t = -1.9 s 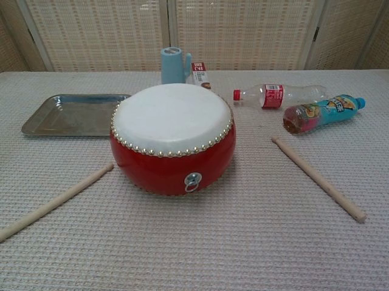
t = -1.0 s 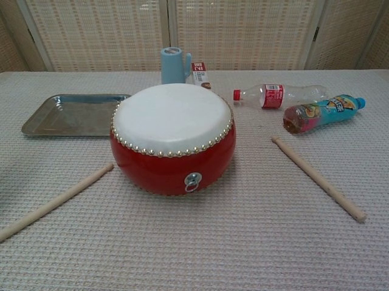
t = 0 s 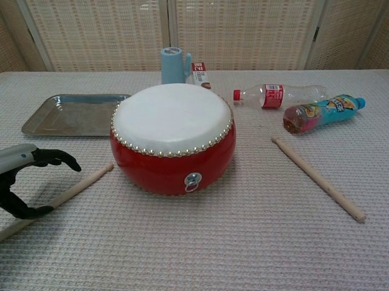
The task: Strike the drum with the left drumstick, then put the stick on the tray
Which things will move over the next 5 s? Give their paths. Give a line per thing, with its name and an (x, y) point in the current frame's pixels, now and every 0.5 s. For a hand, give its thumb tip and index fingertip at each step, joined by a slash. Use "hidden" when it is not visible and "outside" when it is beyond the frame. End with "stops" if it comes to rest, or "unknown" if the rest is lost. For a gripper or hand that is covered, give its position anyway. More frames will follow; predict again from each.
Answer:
wooden drumstick: (55, 202) (55, 202) (56, 202) (54, 202) (55, 202) (57, 199) (57, 192) (49, 169) (40, 142) (42, 133) (46, 134)
left robot hand: (52, 209)/(80, 170) (60, 207)/(82, 173) (63, 205)/(82, 179) (57, 205)/(73, 188) (66, 205)/(81, 185) (66, 202)/(80, 188) (65, 198)/(77, 191) (51, 175)/(63, 165) (38, 149)/(54, 137) (42, 140)/(62, 132) (49, 143)/(69, 138)

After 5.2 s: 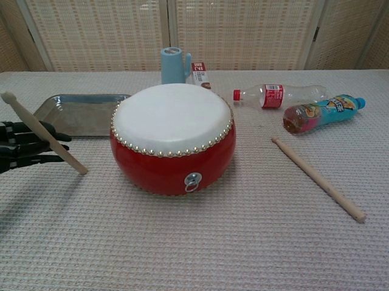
wooden drumstick: (46, 135) (30, 153) (28, 155) (35, 159) (46, 159) (55, 161) (56, 164) (55, 166) (52, 171) (53, 174) (48, 170)
left robot hand: (50, 144)/(70, 139) (33, 145)/(50, 141) (35, 133)/(41, 132) (53, 134)/(55, 136) (62, 164)/(62, 162) (66, 188)/(62, 183) (71, 191)/(57, 192) (70, 172)/(51, 195) (73, 186)/(38, 199) (75, 217)/(33, 195) (74, 202)/(30, 191)

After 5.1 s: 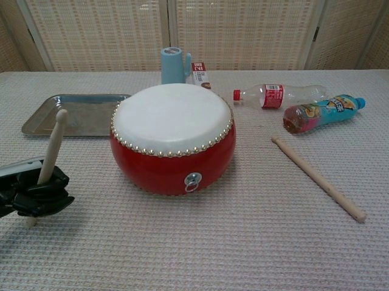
wooden drumstick: (47, 169) (22, 126) (32, 89) (73, 81) (89, 82) (93, 87) (99, 87) (104, 75) (104, 81) (105, 82) (107, 74)
left robot hand: (74, 199)/(29, 190) (44, 149)/(8, 137) (42, 109)/(15, 98) (74, 99)/(54, 89) (87, 99)/(73, 90) (93, 104)/(78, 95) (100, 105)/(84, 96) (109, 96)/(90, 84) (105, 99)/(89, 88) (107, 99)/(91, 89) (111, 94)/(93, 83)

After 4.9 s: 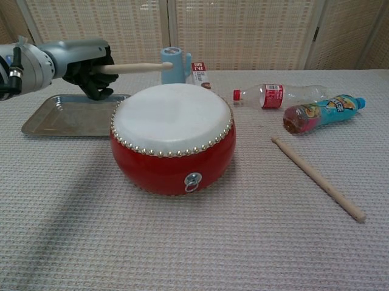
wooden drumstick: (108, 70) (105, 84) (104, 74) (102, 90) (106, 77) (100, 92) (98, 79) (83, 72) (55, 79) (71, 87) (72, 93)
left robot hand: (113, 91)/(94, 79) (105, 101)/(90, 91) (107, 94)/(90, 83) (101, 107)/(87, 98) (109, 97)/(91, 86) (100, 108)/(85, 99) (99, 97)/(83, 87) (86, 92)/(68, 81) (53, 94)/(40, 85) (69, 99)/(64, 90) (66, 101)/(83, 84)

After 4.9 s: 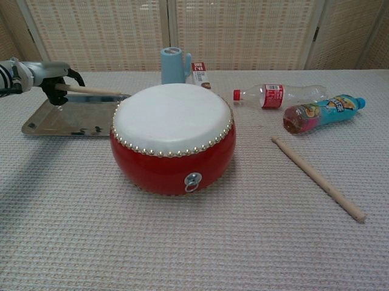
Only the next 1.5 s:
wooden drumstick: (71, 88) (77, 115) (79, 117) (81, 118)
left robot hand: (67, 99)/(83, 86) (62, 109)/(80, 74) (45, 91)/(59, 54) outside

